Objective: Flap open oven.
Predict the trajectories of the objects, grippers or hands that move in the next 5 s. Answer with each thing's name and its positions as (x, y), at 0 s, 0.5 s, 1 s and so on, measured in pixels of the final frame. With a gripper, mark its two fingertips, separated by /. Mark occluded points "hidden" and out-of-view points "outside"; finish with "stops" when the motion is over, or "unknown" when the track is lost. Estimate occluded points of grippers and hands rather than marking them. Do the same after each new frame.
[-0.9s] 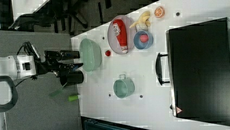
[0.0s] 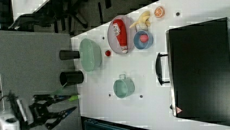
oven door with black handle: (169, 69) (169, 69) (169, 69) (169, 69) (169, 69) (168, 69) (166, 68) (163, 68) (162, 67) stops
black robot gripper: (71, 97)/(77, 107) (93, 88)/(97, 94) (114, 79)/(117, 82) (132, 77)/(135, 80) (151, 75)/(152, 77) (168, 73)/(169, 75) (163, 71)/(163, 73) (158, 69)/(158, 71) (156, 70)/(155, 72) (154, 72)/(153, 74) (124, 66)/(125, 69)

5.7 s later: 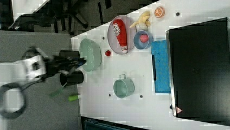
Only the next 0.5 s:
black robot gripper: (84, 59)/(87, 61) (74, 69)/(71, 75)

